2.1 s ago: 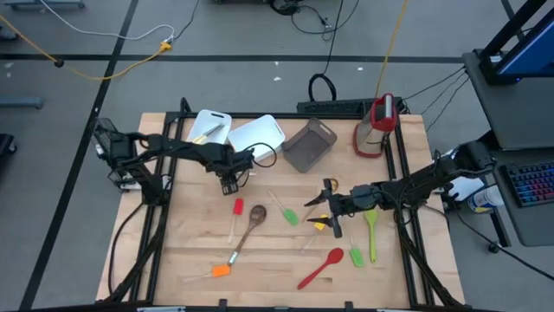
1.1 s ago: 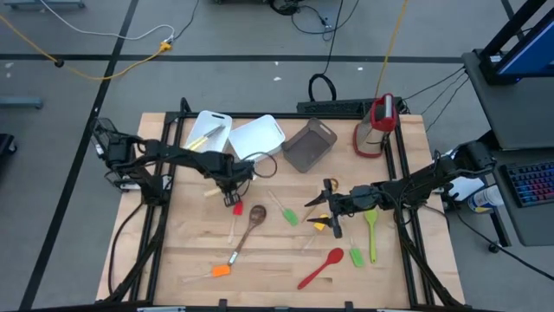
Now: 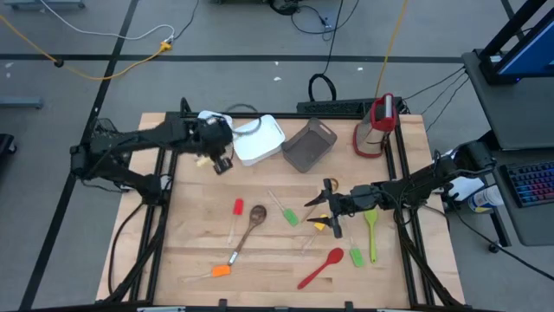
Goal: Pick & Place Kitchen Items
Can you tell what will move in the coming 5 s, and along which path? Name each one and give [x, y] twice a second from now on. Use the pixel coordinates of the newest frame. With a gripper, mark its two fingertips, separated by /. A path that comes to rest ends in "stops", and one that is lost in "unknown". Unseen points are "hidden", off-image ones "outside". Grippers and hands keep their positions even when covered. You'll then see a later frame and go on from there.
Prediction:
cream-handled knife: [220, 148] [213, 145] [206, 142] stops
robot's left gripper: [223, 147]/[224, 148] [211, 136]/[212, 137] [203, 144]/[204, 146] [210, 136]/[214, 141] [215, 142]/[221, 147] [222, 146]/[228, 151] [237, 191]/[243, 197] [244, 206]/[250, 211] [239, 204]/[247, 207] [240, 204]/[247, 207] [234, 205]/[242, 207]

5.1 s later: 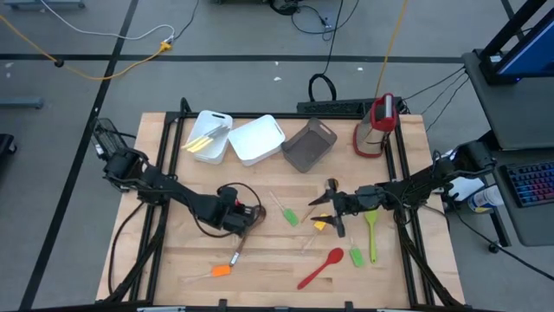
robot's left gripper: [234, 206]/[242, 208] [232, 207]/[240, 208] [231, 205]/[237, 206] [237, 198]/[239, 198] [260, 164]/[260, 164] [270, 120]/[270, 121] [270, 123]/[270, 123] [263, 128]/[263, 129] [264, 129]/[266, 132] [269, 132]/[272, 138] [253, 163]/[257, 170]

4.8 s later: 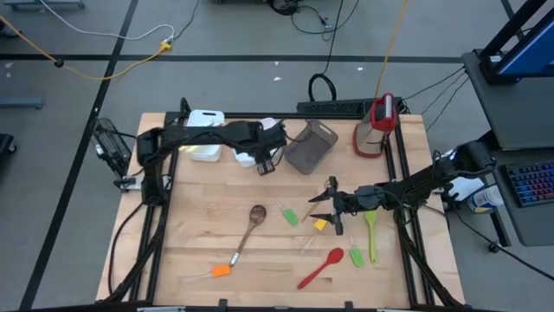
robot's left gripper: [262, 146]/[265, 154] [244, 175]/[246, 184] [229, 208]/[230, 218] [222, 236]/[223, 245] [214, 245]/[217, 253] [215, 259]/[217, 267] [219, 267]/[220, 275] [222, 261]/[222, 270] [226, 263]/[225, 271] [222, 264]/[222, 267] [226, 264]/[226, 264]

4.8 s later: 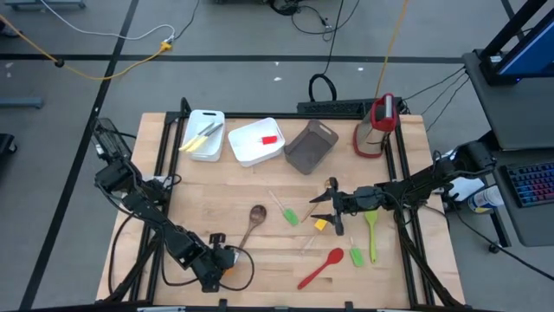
robot's left gripper: [223, 264]/[223, 265] [228, 255]/[228, 255] [237, 239]/[237, 239] [254, 201]/[254, 201] [275, 151]/[275, 151] [274, 128]/[274, 128] [275, 133]/[275, 133] [270, 142]/[270, 142] [270, 141]/[270, 144] [275, 144]/[275, 149] [285, 154]/[286, 161]

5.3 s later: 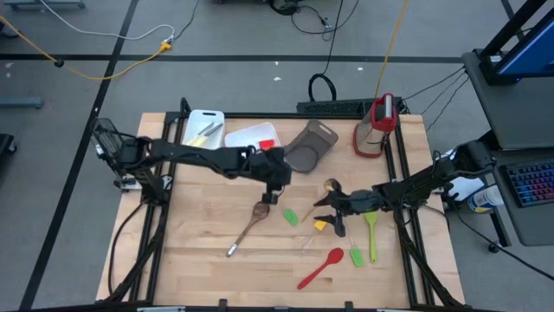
robot's left gripper: [291, 175]/[290, 182] [294, 195]/[292, 202] [296, 204]/[294, 213] [297, 214]/[291, 227] [292, 215]/[287, 225] [290, 215]/[289, 217] [292, 197]/[292, 198] [290, 163]/[290, 163] [276, 134]/[276, 135] [268, 133]/[269, 135] [261, 134]/[262, 135]
robot's right gripper: [314, 217]/[314, 206] [322, 226]/[321, 214] [322, 225]/[321, 214] stops

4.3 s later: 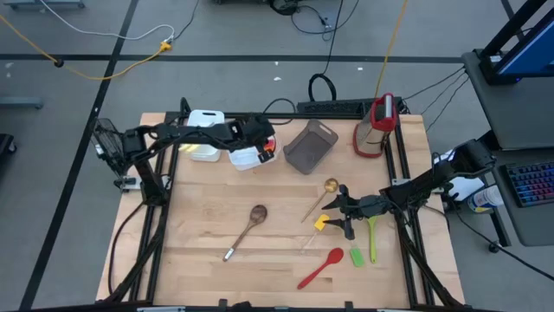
robot's left gripper: [268, 135]/[268, 135] [264, 132]/[265, 134] [261, 133]/[263, 137] [265, 130]/[268, 135] [274, 162]/[276, 168] [275, 182]/[277, 189] [274, 186]/[276, 192] [272, 201]/[273, 209] stops
robot's right gripper: [322, 221]/[321, 209] [322, 221]/[321, 209] [321, 221]/[320, 209] [317, 221]/[316, 208] [318, 236]/[313, 223] [324, 227]/[320, 213] [324, 223]/[322, 208] [326, 223]/[323, 208] [325, 223]/[323, 208] [322, 228]/[319, 214] [322, 227]/[320, 217]

